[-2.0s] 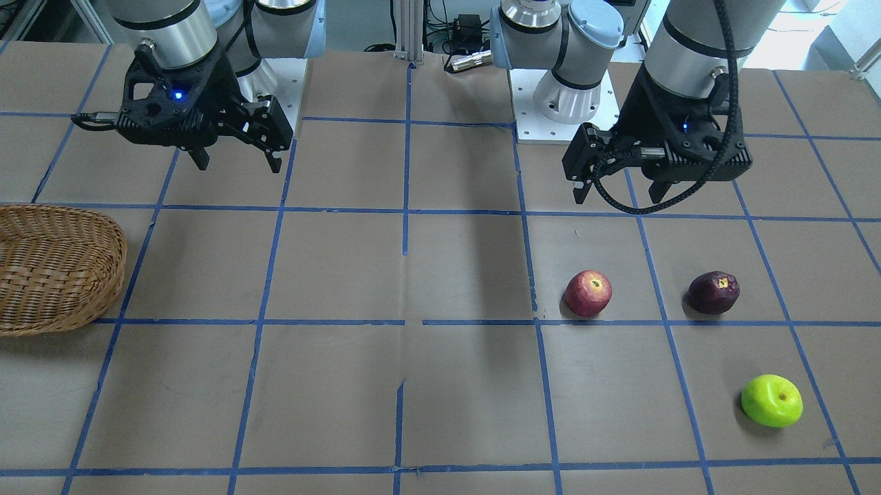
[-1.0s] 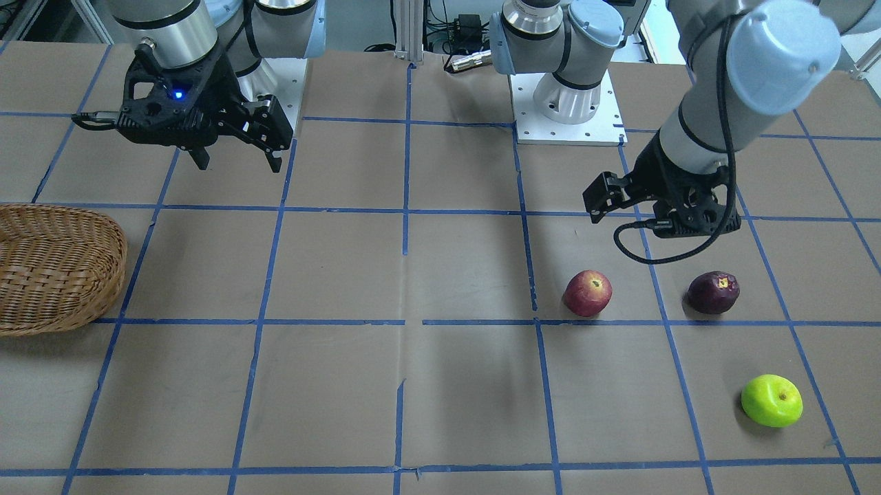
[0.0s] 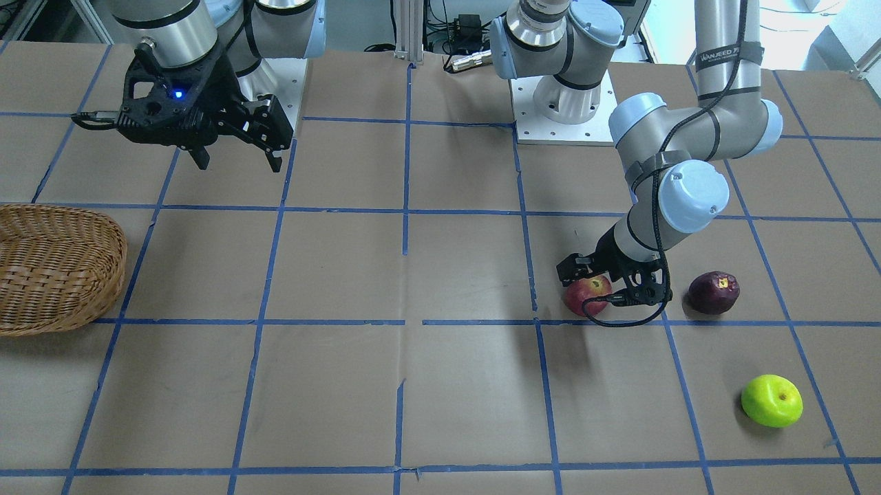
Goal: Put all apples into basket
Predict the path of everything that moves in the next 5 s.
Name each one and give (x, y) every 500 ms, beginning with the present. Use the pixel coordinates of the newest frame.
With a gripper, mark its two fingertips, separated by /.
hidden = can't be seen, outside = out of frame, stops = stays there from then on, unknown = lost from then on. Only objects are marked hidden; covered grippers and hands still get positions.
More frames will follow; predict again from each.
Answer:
red apple: (588, 293) (588, 293) (519, 301) (439, 311) (422, 320) (414, 329) (409, 336) (409, 337) (409, 338) (410, 340) (360, 334)
robot's left gripper: (608, 278)/(565, 282) (605, 291)/(564, 295) (592, 296)/(556, 302) (468, 302)/(429, 308) (415, 318)/(374, 323) (434, 330)/(384, 336) (531, 317)/(478, 325) (703, 283)/(652, 291) (759, 280)/(716, 284) (751, 290)/(710, 293) (755, 288)/(713, 291)
robot's right gripper: (276, 168)/(210, 165) (276, 168)/(210, 165) (276, 168)/(210, 165) (276, 169)/(210, 166) (279, 170)/(213, 167) (279, 174)/(213, 172) (297, 243)/(233, 245) (395, 306)/(339, 306) (436, 328)/(385, 329) (441, 336)/(393, 337) (410, 339)/(365, 339)

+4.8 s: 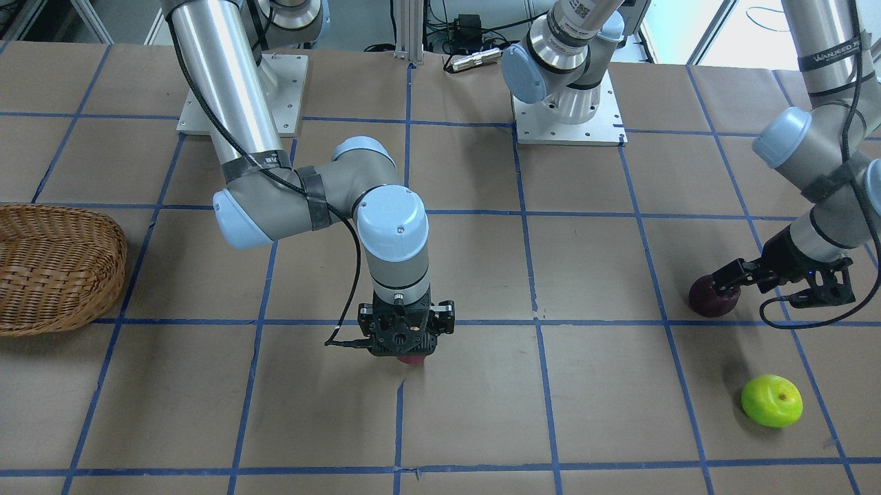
red apple: (410, 341) (267, 320) (134, 299) (24, 276) hidden hidden hidden hidden hidden hidden hidden
dark purple apple: (713, 296) (713, 296) (713, 295) (714, 293) (645, 296) (545, 308) (438, 324) (410, 329) stops
robot's left gripper: (755, 290)/(713, 293) (750, 286)/(707, 288) (737, 292)/(697, 293) (735, 297)/(697, 298) (683, 296)/(648, 299) (505, 307)/(467, 316) (443, 322)/(404, 330) (440, 323)/(391, 332) (583, 334)/(534, 342) (787, 353)/(736, 355) (819, 400)/(767, 398)
robot's right gripper: (432, 338)/(389, 339) (322, 331)/(273, 330) (153, 296)/(101, 300) (37, 271)/outside outside outside (43, 249)/outside (163, 268)/(106, 281) (286, 278)/(233, 285) (387, 310)/(333, 308) (422, 330)/(370, 327)

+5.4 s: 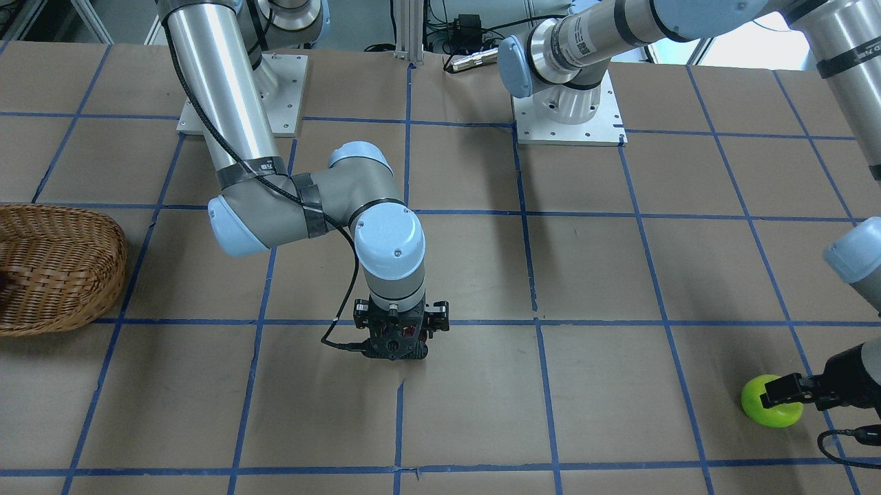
dark purple apple: (405, 333) (373, 338) (267, 321) (108, 289) (26, 264) (15, 262) (24, 267) stops
green apple: (772, 400) (774, 400) (741, 396) (682, 389) (508, 369) (443, 356) (421, 346) (409, 340) stops
robot's left gripper: (813, 405)/(764, 403) (795, 405)/(749, 403) (792, 401)/(750, 400) (714, 387)/(669, 384) (522, 364)/(475, 369) (441, 335)/(395, 344) (432, 334)/(389, 341) (446, 327)/(395, 332) (552, 305)/(495, 307) (642, 233)/(578, 236) (656, 188)/(590, 191)
robot's right gripper: (430, 331)/(380, 329) (422, 334)/(378, 334) (301, 324)/(250, 327) (133, 282)/(82, 291) (37, 253)/outside (36, 250)/outside (49, 247)/outside (164, 256)/(105, 270) (297, 289)/(239, 297) (415, 321)/(360, 322) (432, 330)/(381, 331)

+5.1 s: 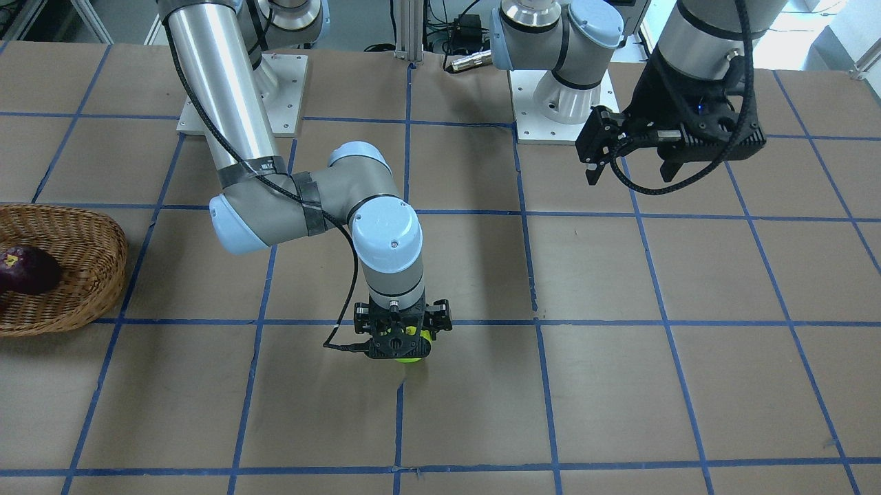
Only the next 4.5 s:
green apple: (407, 338) (396, 329) (329, 313) (224, 294) (118, 274) (58, 270) (52, 283) (46, 296) stops
robot's left gripper: (659, 180)/(592, 183) (666, 162)/(596, 161) (670, 157)/(600, 156) (652, 166)/(584, 162) (647, 168)/(579, 163) (661, 177)/(592, 174) (665, 174)/(595, 171) (665, 174)/(595, 170) (669, 160)/(597, 157) (667, 154)/(595, 151)
robot's right gripper: (432, 333)/(381, 334) (429, 334)/(383, 336) (338, 302)/(285, 301) (176, 267)/(120, 270) (94, 259)/(40, 266) (91, 257)/(32, 267) (80, 222)/(14, 233) (109, 162)/(39, 170) (205, 157)/(134, 159) (229, 173)/(154, 172)

